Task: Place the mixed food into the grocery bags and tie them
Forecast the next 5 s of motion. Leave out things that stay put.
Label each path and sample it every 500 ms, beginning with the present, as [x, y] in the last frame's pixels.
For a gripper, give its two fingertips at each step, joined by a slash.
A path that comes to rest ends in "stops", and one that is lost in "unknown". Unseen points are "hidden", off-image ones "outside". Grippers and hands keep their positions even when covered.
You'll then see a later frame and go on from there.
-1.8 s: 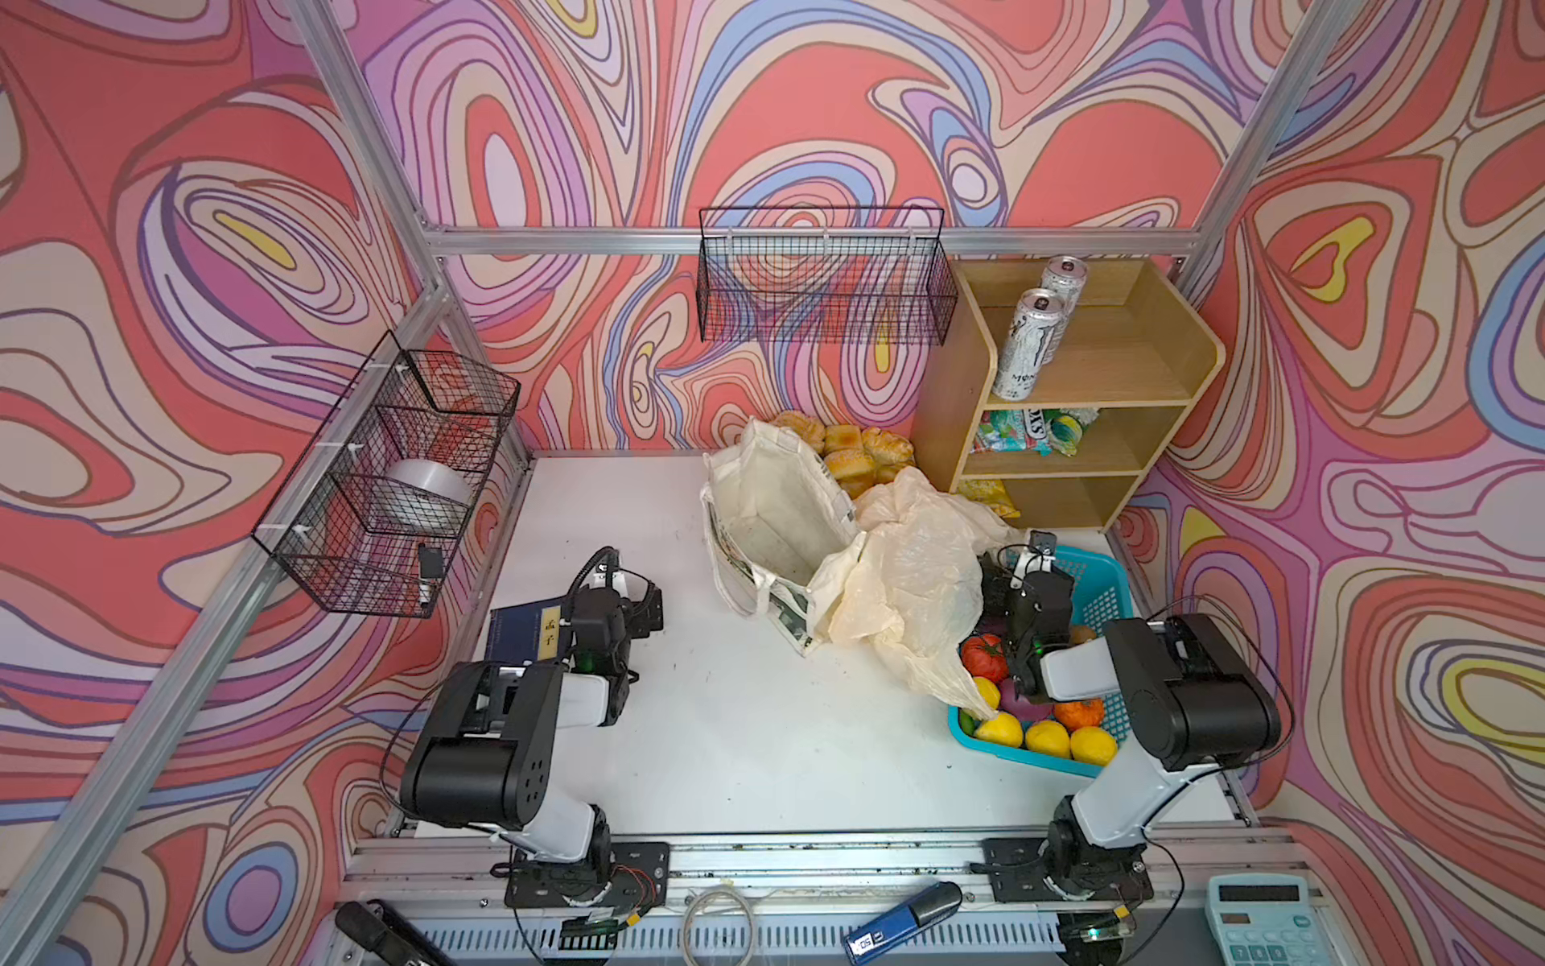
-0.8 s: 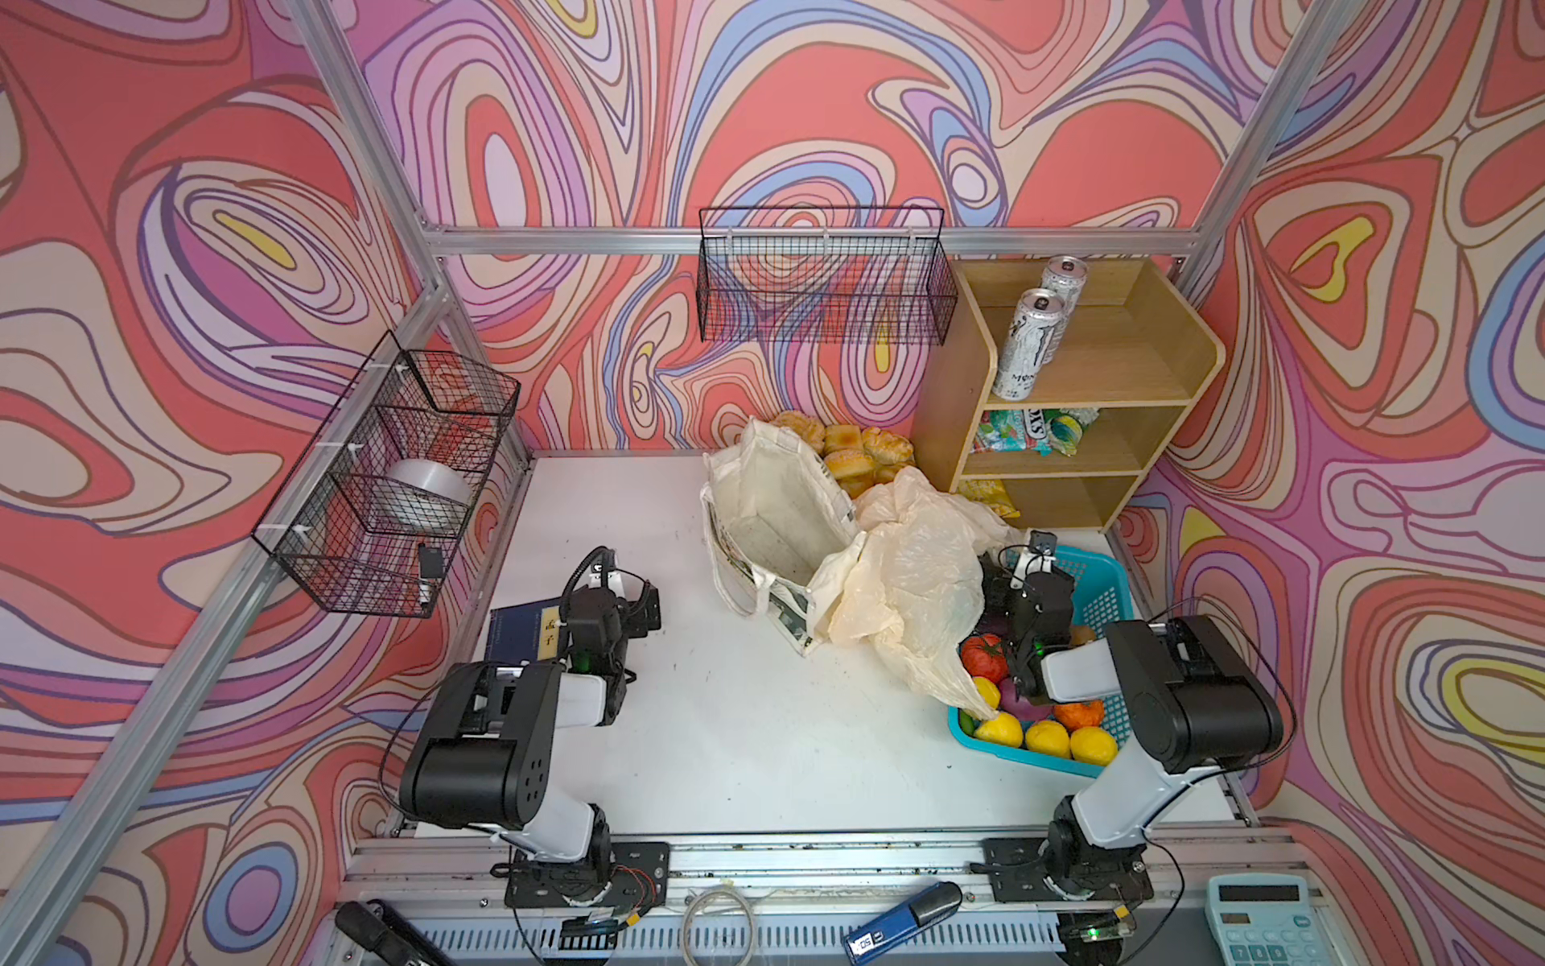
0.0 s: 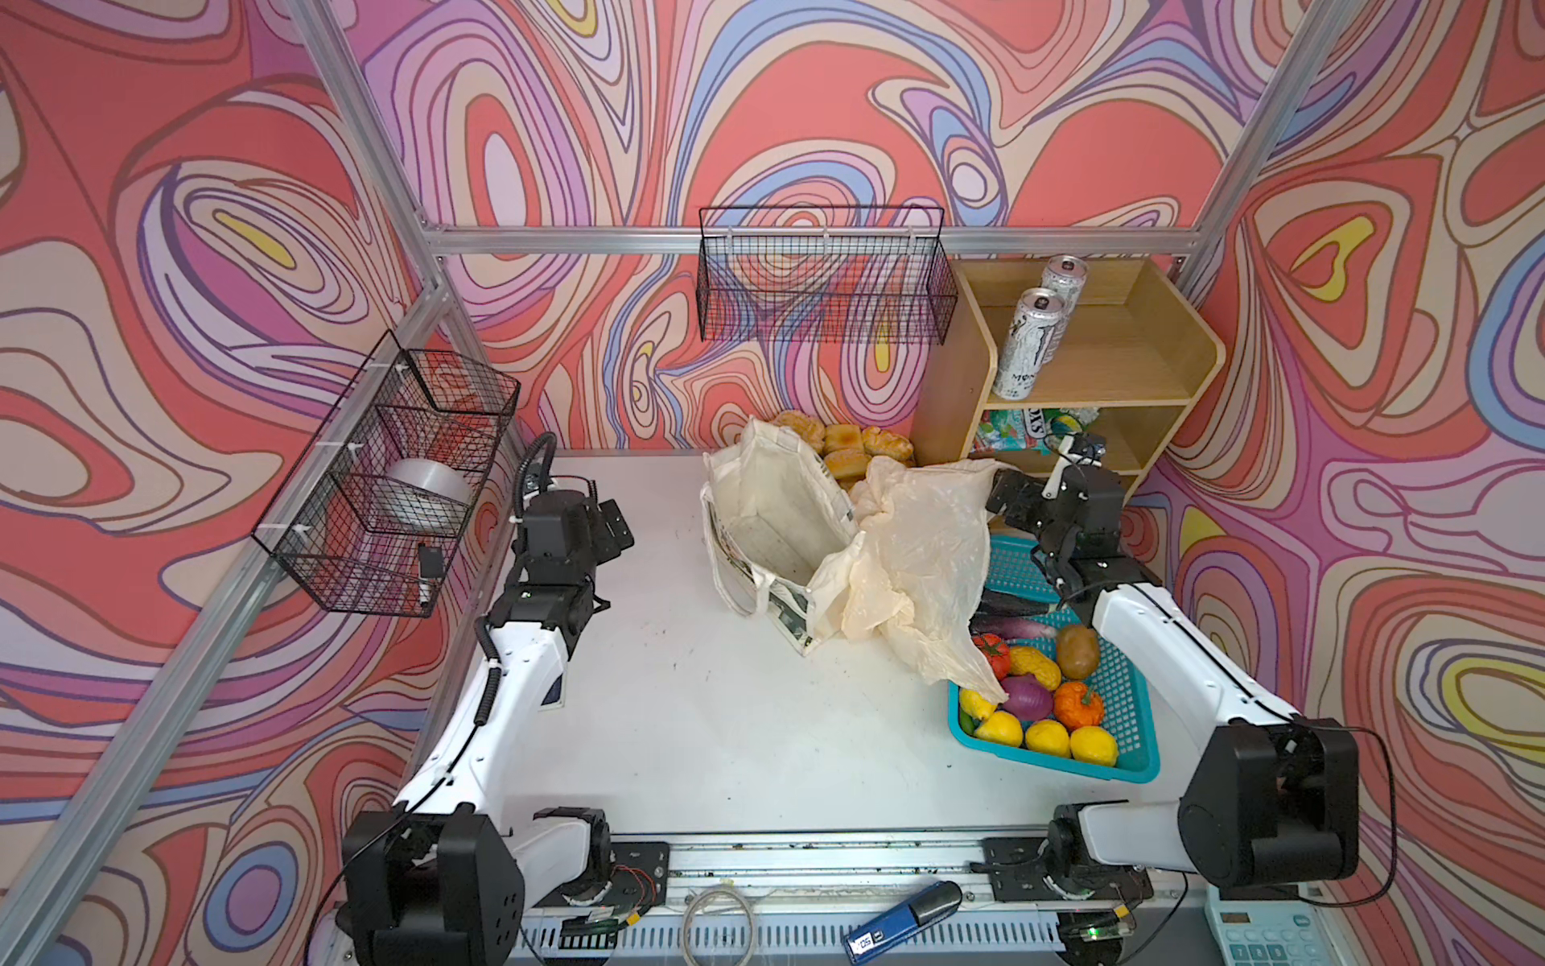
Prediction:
cream canvas tote bag: [777, 531] [777, 531] [777, 531] [758, 531] [759, 566] [761, 594] [765, 594] stops
tall silver drink can: [1028, 343] [1028, 343] [1028, 343] [1028, 343] [1028, 343] [1028, 343] [1028, 343] [1028, 343] [1028, 343] [1020, 342] [938, 362]
robot's left gripper: [548, 534]/[607, 509] [670, 532]/[729, 512] [688, 551]/[741, 533] [687, 523]/[688, 523] [686, 533]/[687, 532] [714, 557]/[715, 557] [730, 558]/[731, 558] stops
robot's right gripper: [998, 474]/[1053, 493] [962, 481]/[1007, 493] [817, 483]/[862, 481] [786, 490]/[788, 490] [817, 540]/[819, 540] [818, 526]/[860, 532] [1018, 309]/[1080, 338] [1013, 325]/[1067, 348] [1010, 315]/[1061, 332] [1013, 323]/[1045, 333] [1004, 312]/[1040, 320]

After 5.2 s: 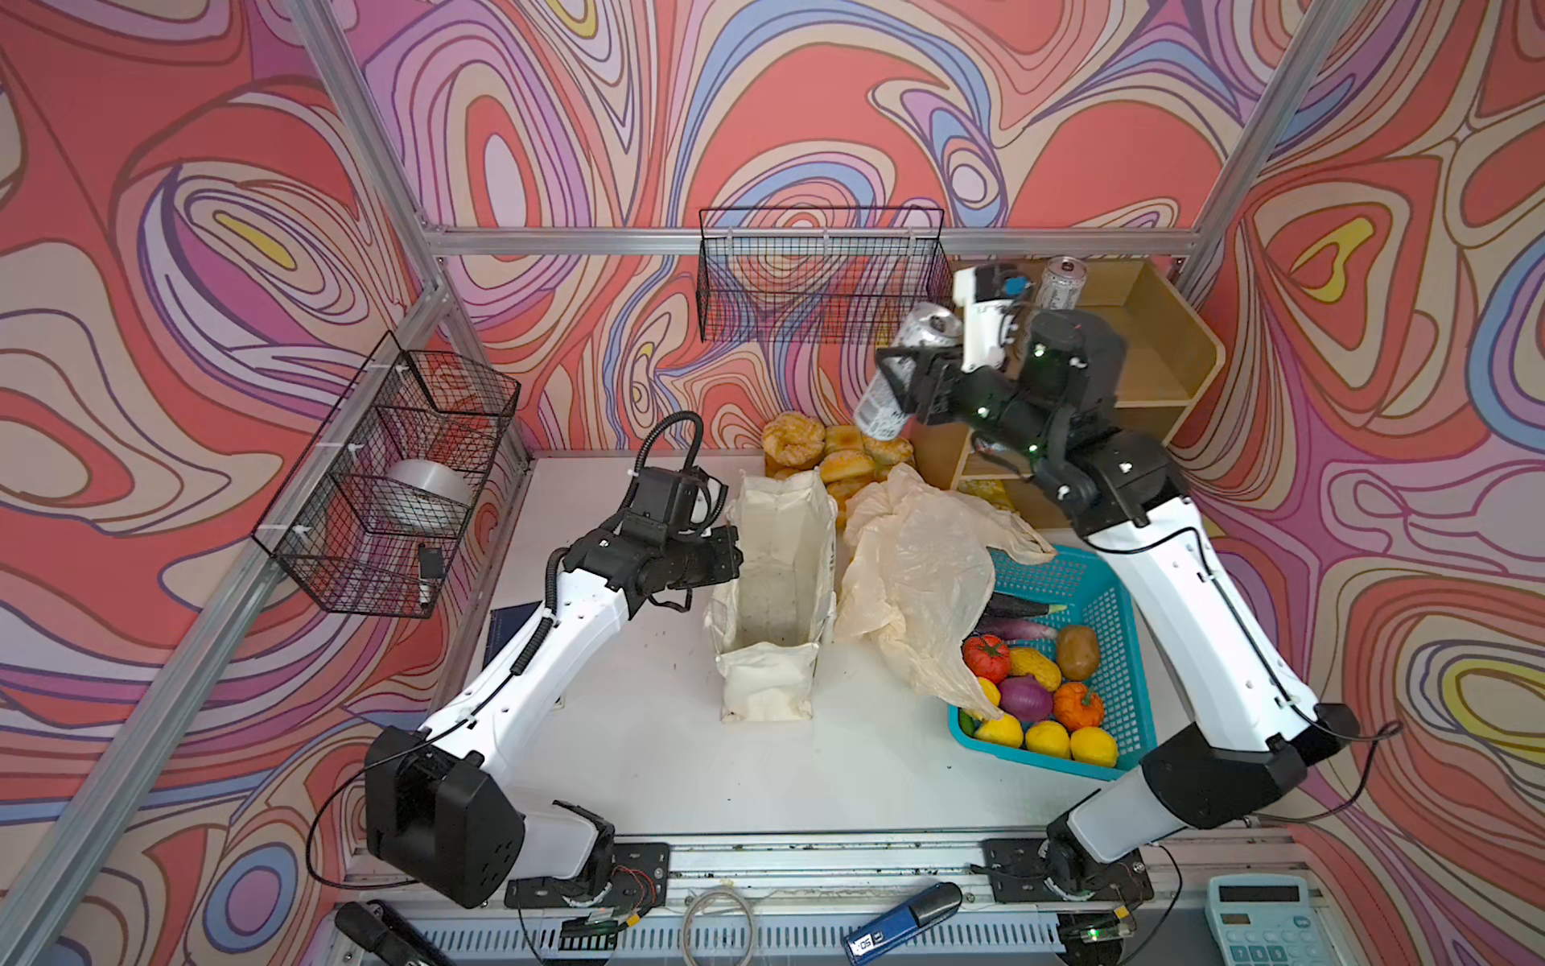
tall silver drink can: [905, 369] [785, 558] [782, 587] [777, 583] [771, 579] [768, 577] [768, 577] [768, 583] [770, 596] stops
colourful teal candy packet: hidden [1012, 430] [1012, 430] [1012, 430] [1012, 430] [1012, 430] [1012, 430] [1019, 432] [1037, 436] [967, 456] [814, 537]
robot's right gripper: [880, 354]/[914, 351] [759, 545]/[788, 531] [752, 561]/[786, 545] [766, 507]/[802, 494] [1031, 452]/[1048, 467] [1022, 456]/[1032, 472] [1014, 438]/[1025, 458] [1016, 441]/[1017, 442] [1051, 441]/[1051, 442] [1017, 455]/[1018, 456] [813, 532]/[814, 532]

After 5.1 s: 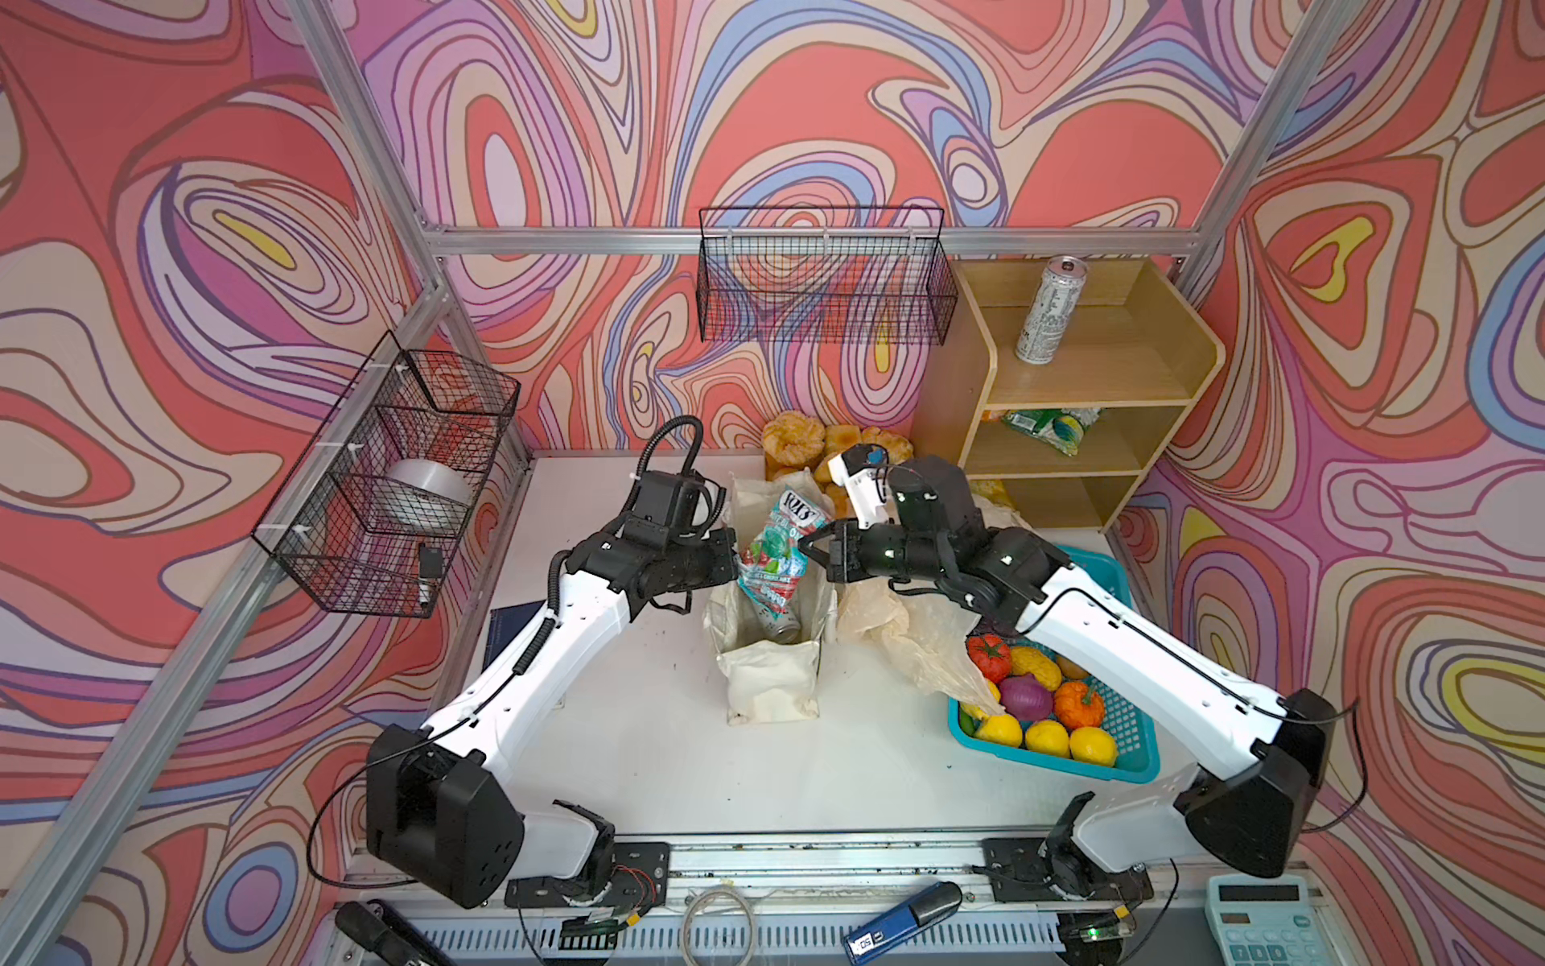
cream canvas tote bag: [775, 594] [775, 594] [770, 594] [713, 590] [634, 584] [611, 581] stops
beige plastic bag: [922, 580] [922, 580] [922, 580] [920, 580] [917, 580] [915, 580] [915, 580] [908, 579] [871, 574] [835, 570] [826, 570]
tall silver drink can: [770, 599] [763, 599] [761, 597] [706, 587] [630, 576] [620, 582] [620, 582] hidden hidden [620, 582] [620, 582]
colourful teal candy packet: [780, 555] [802, 601] [796, 601] hidden hidden hidden hidden hidden hidden hidden hidden
robot's left gripper: [736, 559]/[737, 559] [736, 560]/[737, 559] [735, 558]/[736, 558] [639, 522]/[640, 522] [595, 508]/[600, 507] [535, 493]/[604, 478] [619, 461]/[690, 457] [762, 530]/[829, 552] [795, 565]/[859, 591] [824, 577]/[888, 608] [814, 569]/[869, 591]
robot's right gripper: [801, 544]/[802, 544] [786, 553]/[817, 545] [814, 553]/[850, 547] [734, 548]/[735, 548] [651, 553]/[676, 549] [728, 506]/[768, 502] [962, 504]/[1008, 524] [962, 549]/[995, 576] [941, 536]/[941, 536] [857, 518]/[857, 518] [830, 523]/[830, 523]

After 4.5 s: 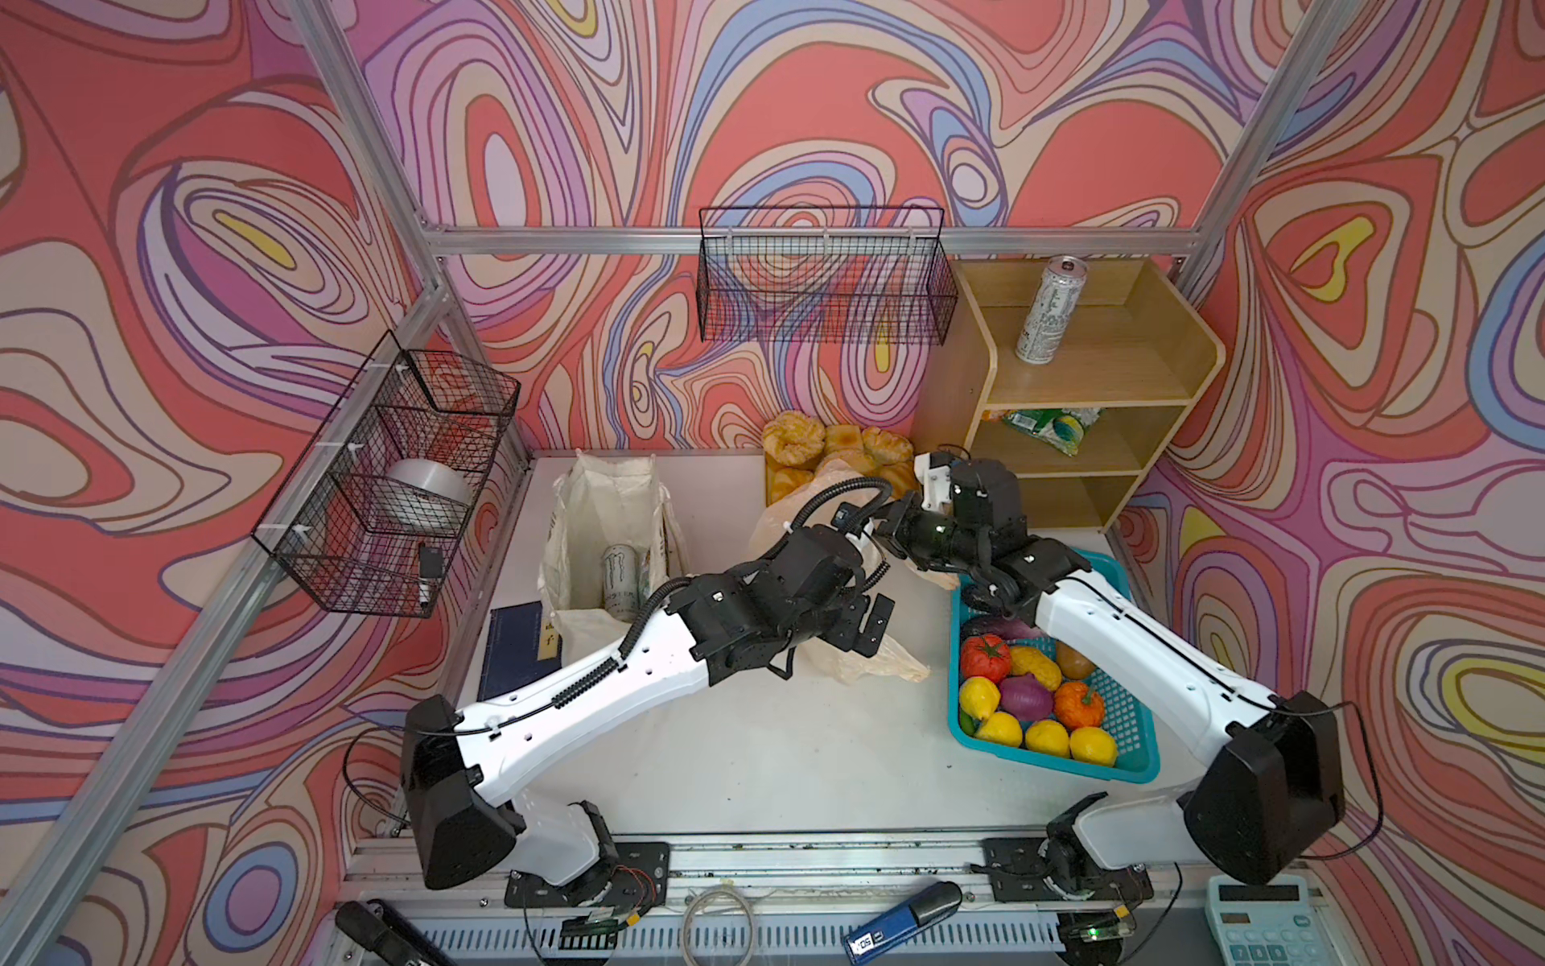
beige plastic bag: [835, 570] [826, 570] [817, 570] [814, 581] [814, 599] [833, 606] [828, 623] stops
yellow lemon: [978, 698] [978, 698] [978, 698] [978, 698] [978, 698] [978, 698] [978, 698] [978, 698] [978, 698] [971, 670] [920, 625]
robot's left gripper: [824, 577]/[888, 608] [814, 569]/[869, 591] [839, 556]/[844, 557] [812, 569]/[812, 569] [812, 583]/[812, 583] [835, 582]/[835, 582] [834, 608]/[834, 608] [839, 602]/[839, 602] stops
robot's right gripper: [857, 518]/[857, 518] [830, 523]/[830, 523] [831, 526]/[832, 527] [854, 496]/[877, 516] [963, 559]/[1002, 588] [992, 605]/[1043, 635] [994, 650]/[1039, 678] [971, 677]/[1011, 702] [962, 685]/[997, 707] [981, 657]/[1008, 675] [894, 600]/[913, 614]

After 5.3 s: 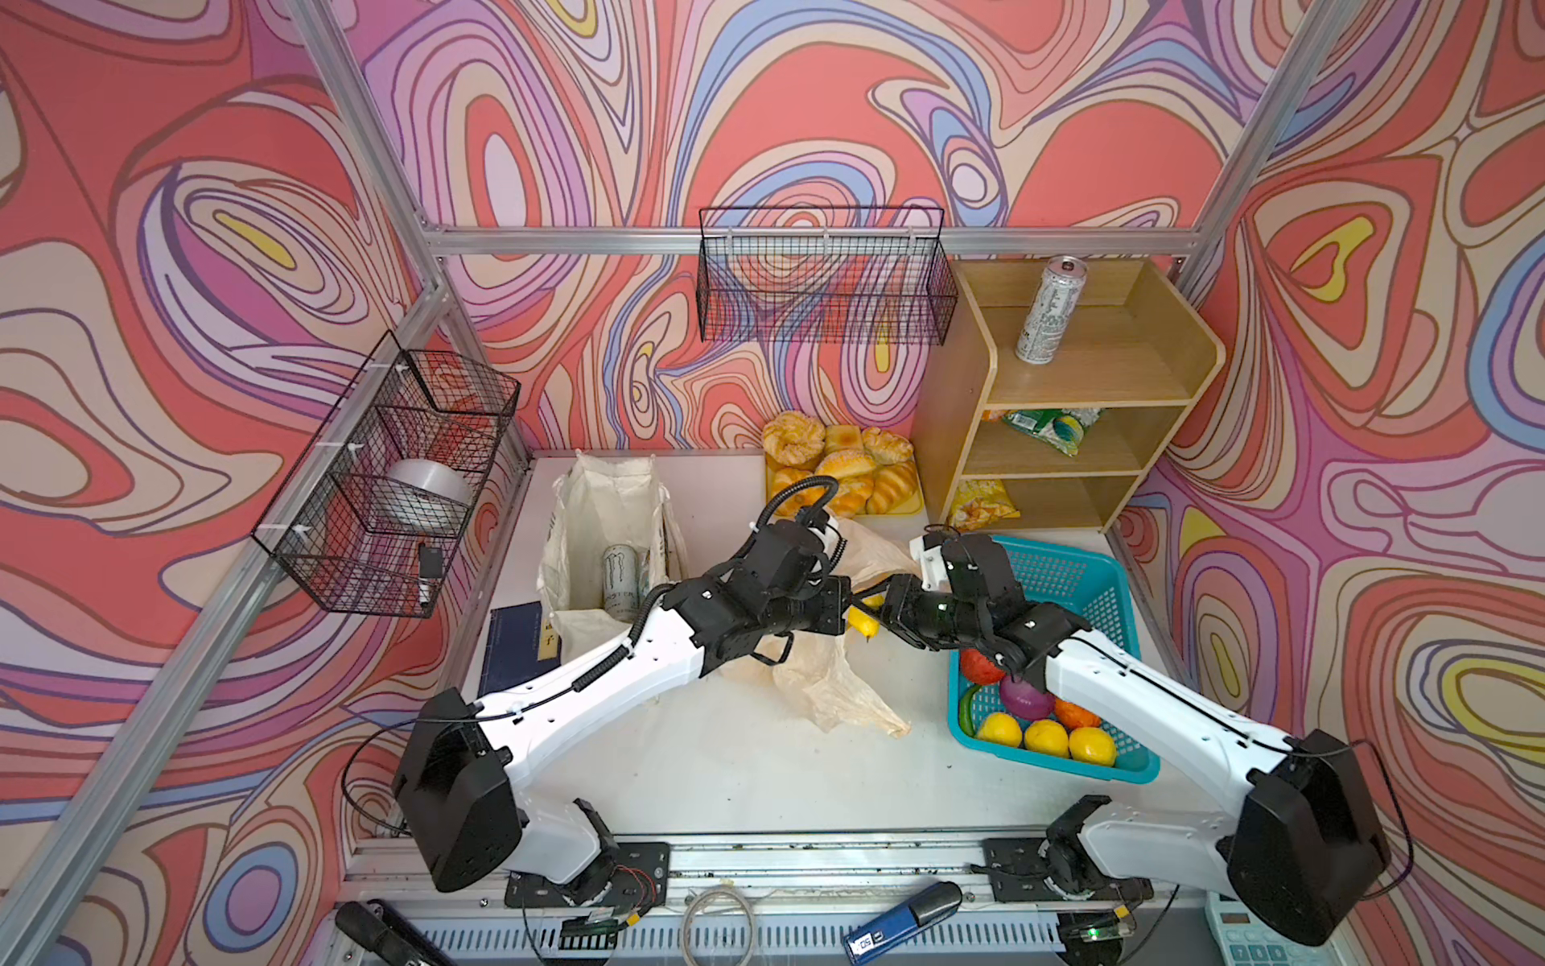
yellow lemon: [999, 729] [999, 729] [999, 729] [999, 729] [994, 728] [988, 720] [957, 689] [905, 647] [864, 613] hidden [859, 623]
robot's left gripper: [850, 597]/[850, 597] [843, 595]/[843, 595] [855, 597]/[855, 597] [858, 602]/[858, 602] [859, 609]/[859, 609] [860, 607]/[860, 607] [859, 608]/[859, 608] [858, 605]/[858, 605] [864, 603]/[864, 603] [889, 606]/[889, 606] [845, 582]/[845, 582]
robot's right gripper: [855, 600]/[872, 614] [824, 590]/[864, 616] [900, 626]/[929, 640] [982, 705]/[1027, 722] [971, 710]/[1021, 732] [971, 714]/[1005, 732] [983, 645]/[1015, 665] [881, 593]/[904, 609] [826, 586]/[861, 613] [854, 583]/[895, 606] [894, 625]/[927, 634]

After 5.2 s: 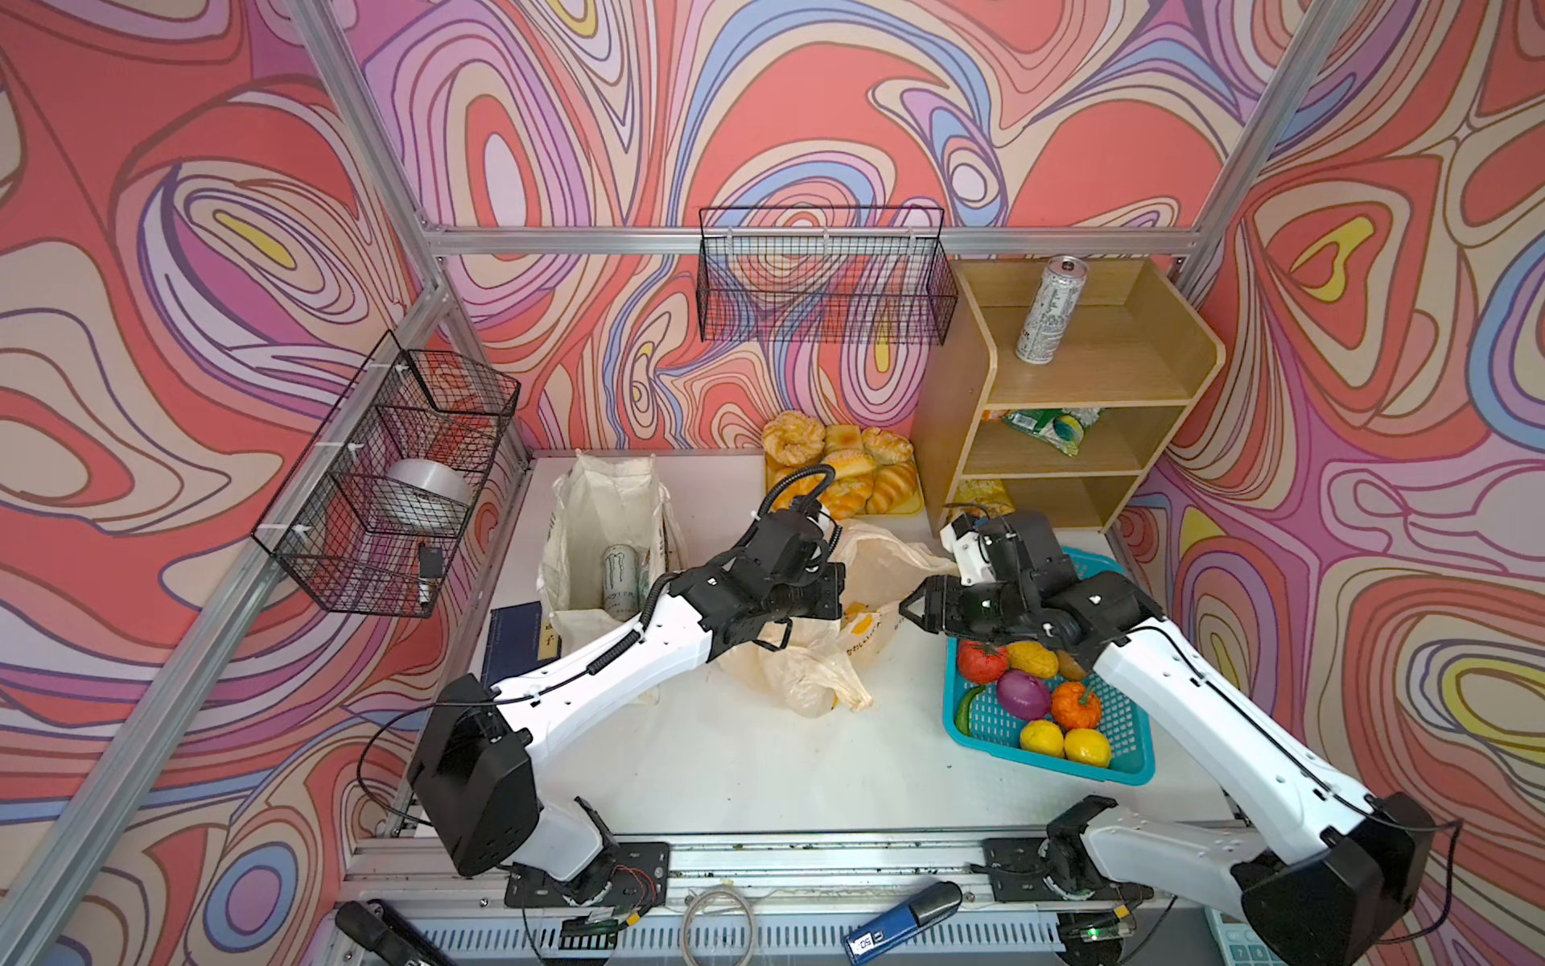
beige plastic bag: [835, 616] [830, 616] [830, 613] [826, 606] [820, 602] [818, 601] [816, 587] [829, 566] [852, 553] stops
yellow lemon: hidden hidden hidden [830, 681] [830, 673] [830, 671] [833, 646] [835, 625] hidden hidden hidden
yellow lemon: [859, 623] [859, 621] [857, 618] [852, 616] [854, 610] [855, 609] hidden hidden [864, 572] stops
robot's left gripper: [841, 583]/[841, 583] [838, 586]/[838, 586] [835, 585]/[835, 585] [834, 558]/[834, 558] [843, 556]/[843, 556] [844, 560]/[844, 560] [824, 553]/[846, 556] [748, 517]/[801, 527] [784, 550]/[837, 586] [795, 527]/[846, 575] [822, 532]/[860, 573]
robot's right gripper: [902, 608]/[931, 614] [936, 565]/[988, 574] [948, 563]/[955, 565] [950, 545]/[954, 546] [890, 603]/[924, 606] [861, 651]/[888, 653] [856, 638]/[857, 638] [833, 545]/[834, 545] stops

